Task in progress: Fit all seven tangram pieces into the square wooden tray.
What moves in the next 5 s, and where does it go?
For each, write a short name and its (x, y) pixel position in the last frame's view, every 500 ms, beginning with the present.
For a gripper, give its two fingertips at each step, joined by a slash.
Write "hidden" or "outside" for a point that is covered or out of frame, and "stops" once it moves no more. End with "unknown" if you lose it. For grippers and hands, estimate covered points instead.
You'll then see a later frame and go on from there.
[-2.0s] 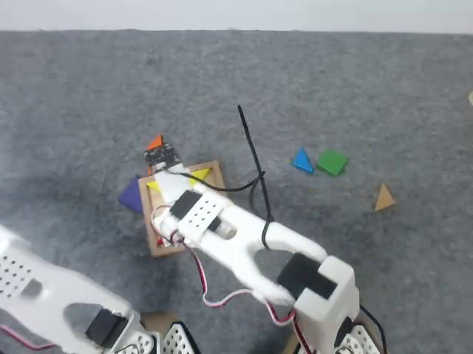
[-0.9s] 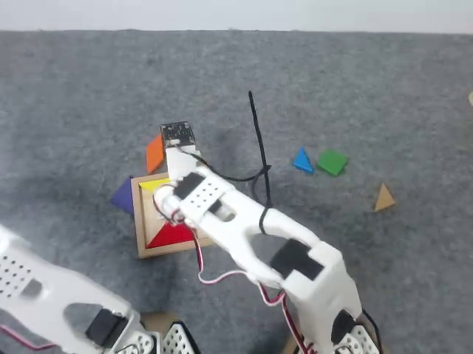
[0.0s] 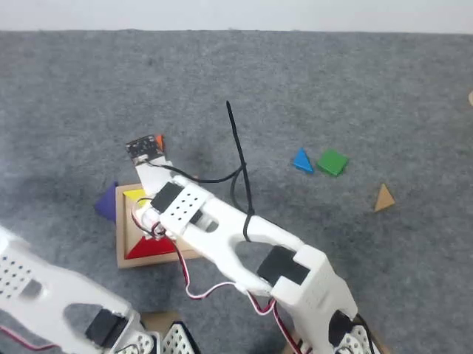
large red triangle: (157, 243) (146, 246) (145, 245) (144, 241) (140, 235) (134, 232) (130, 229) (126, 226) stops
right gripper: (153, 222)/(158, 220) (144, 229)/(148, 226) (148, 232)/(152, 228) (161, 235)/(166, 231) (163, 236)/(167, 233) (153, 234)/(158, 230) (147, 234)/(151, 230) (148, 231)/(153, 227) (175, 229)/(180, 225) (205, 230)/(210, 226) (215, 225)/(220, 222)

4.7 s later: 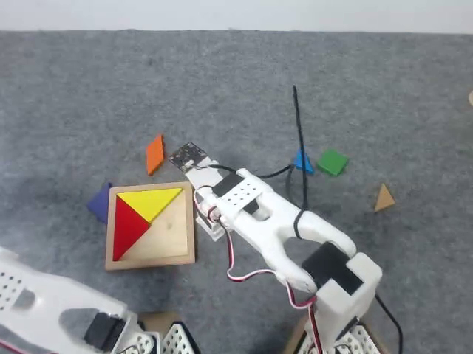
square wooden tray: (151, 226) (151, 226) (151, 226) (151, 226) (151, 226) (164, 226) (191, 222) (209, 219) stops
large yellow triangle: (150, 201) (150, 201) (150, 201) (150, 201) (150, 201) (159, 203) (183, 200) (200, 197) stops
large red triangle: (126, 226) (126, 226) (126, 226) (126, 226) (126, 226) (141, 230) (168, 229) (186, 226) stops
right gripper: (215, 227)/(220, 224) (215, 224)/(220, 221) (215, 221)/(220, 218) (209, 219)/(214, 216) (188, 226)/(193, 223) (196, 224)/(201, 221) (220, 212)/(225, 209) (246, 205)/(252, 203) (273, 206)/(281, 204) (301, 206)/(311, 204) (318, 206)/(335, 204)

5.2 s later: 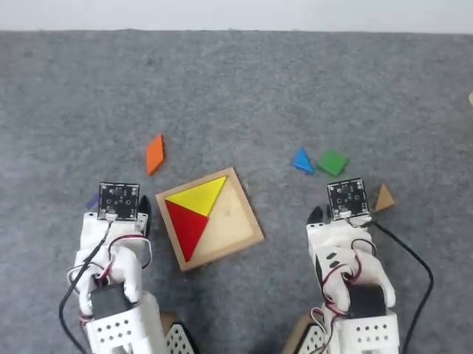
left gripper: (118, 196)/(144, 195) (129, 226)/(156, 229) (129, 226)/(156, 229) (129, 226)/(156, 229) (129, 226)/(156, 229) (129, 226)/(156, 229) (148, 224)/(175, 231) (145, 212)/(170, 220) (132, 194)/(158, 198) (124, 166)/(153, 168) (132, 146)/(161, 149)
right gripper: (319, 206)/(341, 203) (319, 206)/(341, 202) (324, 208)/(347, 204) (324, 208)/(347, 204) (324, 208)/(347, 204) (323, 207)/(347, 204) (324, 213)/(347, 208) (327, 216)/(350, 209) (331, 201)/(352, 192) (330, 201)/(352, 193) (326, 203)/(349, 198)

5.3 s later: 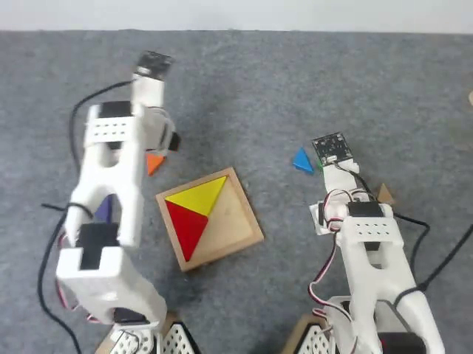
left gripper: (149, 140)/(177, 146) (144, 154)/(171, 160) (144, 154)/(168, 156) (146, 152)/(170, 150) (146, 158)/(176, 156) (146, 162)/(178, 159) (155, 159)/(188, 157) (158, 158)/(190, 157) (147, 162)/(178, 161) (137, 150)/(165, 148) (133, 149)/(160, 146)

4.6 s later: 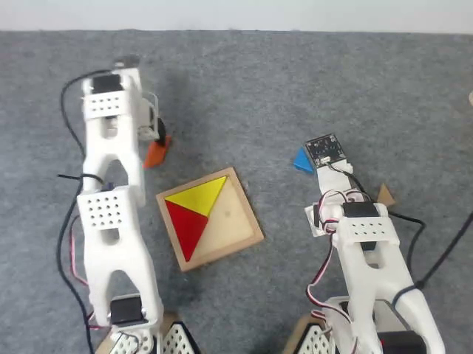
orange parallelogram: (157, 152) (152, 152) (150, 152) (149, 151) (148, 151) (147, 150) (147, 146) (146, 144) (144, 147) (141, 153) (137, 173)
left gripper: (135, 148)/(163, 145) (132, 149)/(160, 146) (134, 151)/(160, 150) (135, 152)/(161, 153) (134, 153)/(162, 153) (134, 152)/(162, 152) (133, 148)/(155, 147) (133, 142)/(158, 137) (132, 146)/(160, 141) (130, 159)/(155, 155) (128, 184)/(146, 182)

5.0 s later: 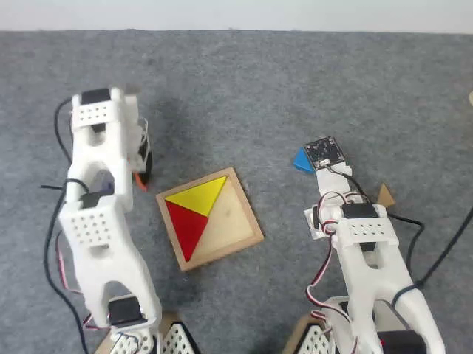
orange parallelogram: (137, 173) (135, 173) (135, 173) (134, 172) (134, 171) (135, 174) (139, 178) (142, 180) stops
left gripper: (128, 184)/(146, 182) (117, 186)/(137, 180) (132, 192)/(157, 181) (126, 182)/(148, 169) (118, 174)/(137, 158) (122, 175)/(140, 161) (130, 171)/(145, 163) (130, 168)/(142, 165) (117, 176)/(130, 175) (123, 176)/(137, 177) (140, 182)/(158, 181)
right gripper: (316, 218)/(339, 211) (316, 218)/(339, 211) (316, 218)/(339, 211) (316, 218)/(339, 211) (316, 218)/(339, 211) (316, 218)/(339, 211) (316, 218)/(339, 211) (316, 218)/(339, 211) (316, 218)/(339, 211) (318, 217)/(341, 211) (327, 216)/(350, 210)

